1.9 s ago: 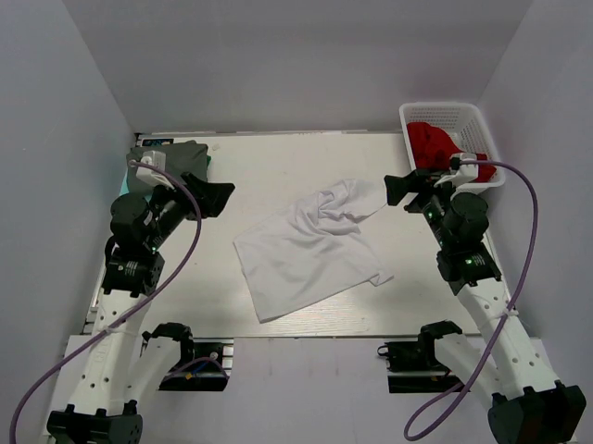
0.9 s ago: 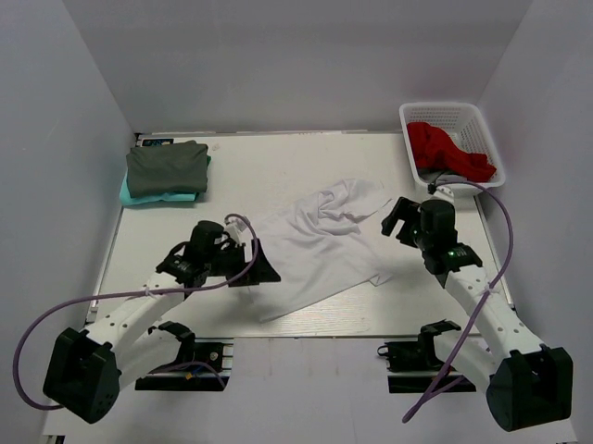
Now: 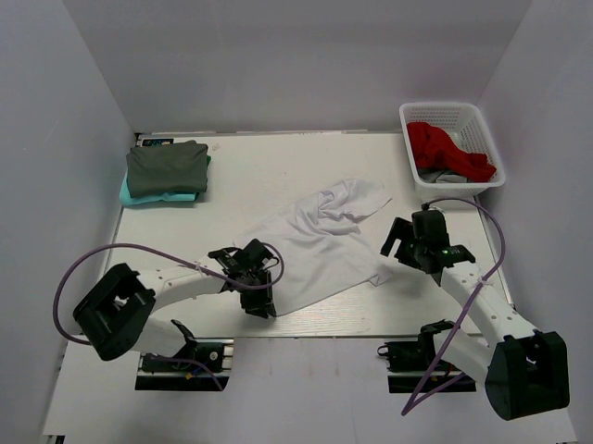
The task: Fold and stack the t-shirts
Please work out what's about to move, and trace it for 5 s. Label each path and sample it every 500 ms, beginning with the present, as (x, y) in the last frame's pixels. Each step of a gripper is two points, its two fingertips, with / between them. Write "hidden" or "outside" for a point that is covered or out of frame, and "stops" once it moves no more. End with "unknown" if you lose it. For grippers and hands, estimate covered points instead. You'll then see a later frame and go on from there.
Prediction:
white t-shirt: (311, 249) (309, 247) (309, 247) (310, 243) (312, 213) (332, 163) (335, 184) (325, 126) (310, 107) (307, 194) (310, 214)
robot's left gripper: (267, 316)/(275, 314) (263, 306)/(263, 306) (262, 307)/(262, 307) (259, 300)/(259, 300) (252, 166)/(252, 166) (195, 106)/(195, 106) (229, 80)/(229, 80) (230, 21)/(230, 21) (204, 97)/(204, 97) (258, 278)/(258, 278) (259, 313)/(285, 312)
robot's right gripper: (383, 249)/(410, 259) (382, 268)/(401, 277) (371, 277)/(384, 283) (381, 279)/(381, 279) (423, 145)/(423, 145) (521, 82)/(521, 82) (448, 59)/(448, 59) (424, 12)/(424, 12) (426, 87)/(426, 87) (399, 242)/(399, 242) (395, 274)/(422, 284)

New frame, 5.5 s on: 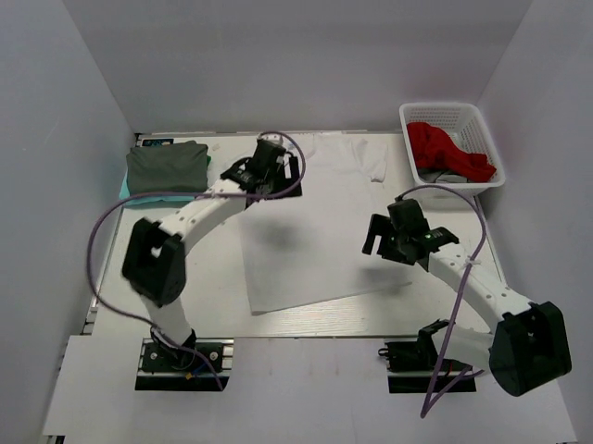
white t-shirt: (313, 219) (313, 219) (299, 259) (301, 261) (301, 255) (299, 229) (301, 217) stops
robot's left gripper: (268, 194)/(297, 191) (232, 193)/(258, 188) (236, 297)/(263, 285) (241, 233)/(269, 223) (226, 237)/(252, 227) (231, 189)/(255, 180) (227, 182)/(253, 173) (215, 290)/(240, 273) (222, 311)/(239, 297) (232, 298)/(232, 298) (230, 300)/(230, 300)
robot's right gripper: (365, 249)/(392, 256) (360, 263)/(386, 271) (372, 224)/(397, 231) (365, 199)/(392, 201) (371, 244)/(399, 249) (373, 208)/(398, 213) (369, 187)/(396, 189) (382, 223)/(407, 234) (388, 236)/(413, 250) (390, 249)/(416, 263) (391, 273)/(412, 287)

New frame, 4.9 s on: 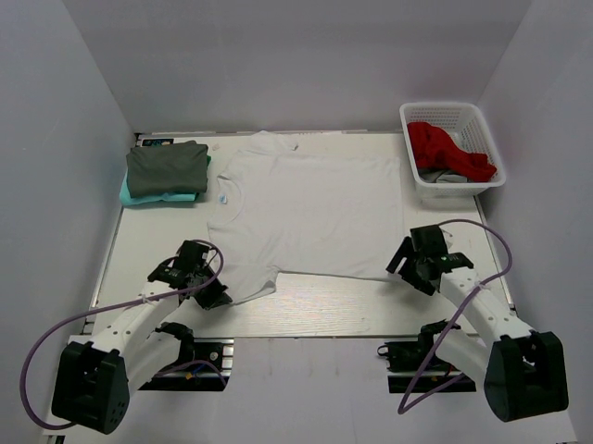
white t-shirt: (300, 215) (301, 221) (302, 227) (305, 219) (305, 209) (305, 206) (305, 204) (305, 205) (301, 210) (297, 250) (297, 251)
robot's left gripper: (230, 300)/(230, 300) (230, 304)/(230, 304) (230, 307)/(230, 307) (241, 256)/(241, 256) (240, 208)/(240, 208) (241, 192)/(241, 192) (237, 188)/(261, 179) (231, 201)/(256, 190) (226, 238)/(251, 225) (211, 278)/(235, 260) (217, 196)/(243, 181)
robot's right gripper: (391, 271)/(415, 285) (400, 280)/(400, 280) (399, 292)/(399, 292) (397, 259)/(397, 259) (401, 227)/(401, 227) (402, 225)/(402, 225) (398, 220)/(412, 226) (376, 217)/(402, 229) (369, 236)/(394, 247) (374, 264)/(399, 275) (371, 212)/(397, 221)

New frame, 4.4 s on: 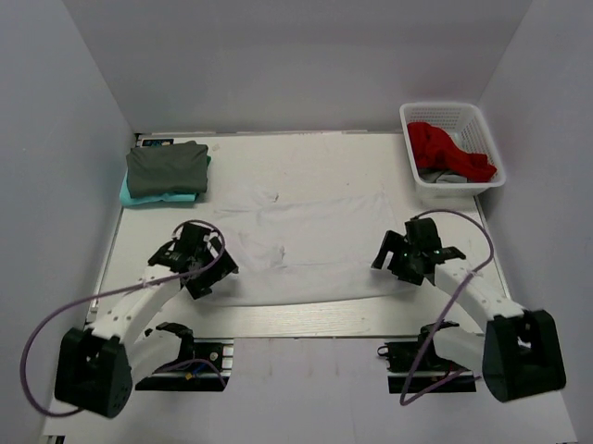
white t-shirt: (297, 250) (297, 251) (296, 252) (296, 252) (296, 252) (296, 252) (296, 252) (296, 252) (297, 252) (300, 255) (302, 262)
robot's left gripper: (212, 289)/(236, 270) (216, 210)/(242, 194) (220, 182)/(243, 172) (222, 193)/(239, 187) (223, 187)/(241, 180) (230, 187)/(231, 187) (231, 187)/(231, 187) (233, 188)/(233, 188) (233, 189)/(233, 189) (226, 203)/(226, 203) (219, 221)/(219, 221)
robot's right gripper: (373, 265)/(398, 276) (370, 218)/(396, 227) (378, 203)/(404, 213) (378, 203)/(404, 213) (376, 203)/(402, 212) (375, 205)/(401, 213) (370, 189)/(394, 198) (373, 189)/(390, 196) (384, 193)/(384, 193) (392, 202)/(392, 202) (400, 205)/(400, 205)

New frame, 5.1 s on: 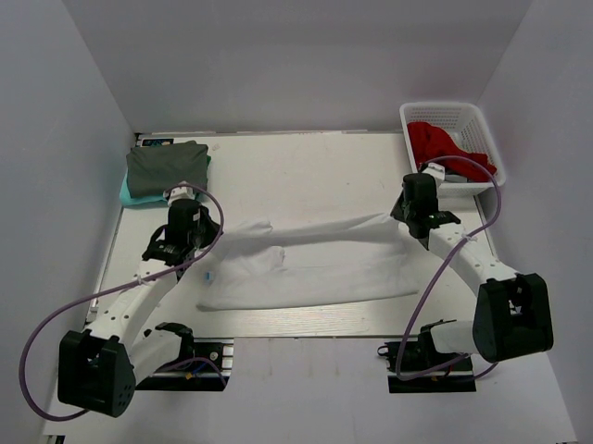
white t-shirt: (302, 264) (303, 267) (304, 269) (304, 269) (304, 269) (305, 271) (305, 272) (306, 268) (308, 251) (311, 234) (313, 223)
robot's left gripper: (219, 226)/(219, 226) (217, 251)/(217, 251) (219, 261)/(241, 245) (266, 249)/(286, 238) (268, 270)/(289, 263) (252, 258)/(278, 251) (254, 274)/(279, 267) (233, 268)/(259, 255) (259, 211)/(284, 202) (308, 156)/(327, 148) (307, 151)/(327, 145)
robot's right gripper: (401, 208)/(401, 208) (400, 237)/(406, 240) (394, 230)/(421, 242) (365, 226)/(390, 234) (367, 233)/(392, 242) (366, 228)/(391, 236) (364, 231)/(389, 239) (357, 232)/(380, 240) (350, 258)/(373, 265) (317, 295)/(338, 296) (314, 293)/(337, 290)

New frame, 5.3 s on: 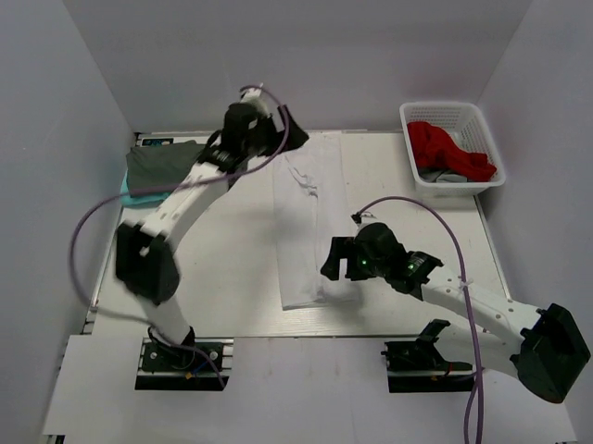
white t-shirt: (313, 223) (313, 223) (313, 223) (314, 223) (314, 220) (313, 208) (312, 194) stops
robot's left gripper: (283, 143)/(308, 137) (261, 302)/(286, 295) (269, 309)/(290, 306) (280, 309)/(290, 308) (287, 303)/(287, 303) (296, 258)/(296, 258) (287, 210)/(287, 210) (282, 195)/(282, 195) (269, 190)/(291, 184) (256, 182)/(282, 174) (235, 254)/(261, 246)
robot's right gripper: (321, 270)/(346, 269) (339, 287)/(365, 288) (341, 296)/(363, 298) (343, 296)/(356, 298) (352, 292)/(352, 292) (348, 251)/(348, 251) (347, 204)/(347, 204) (347, 193)/(347, 193) (333, 185)/(350, 188) (326, 185)/(349, 186) (290, 210)/(308, 207)

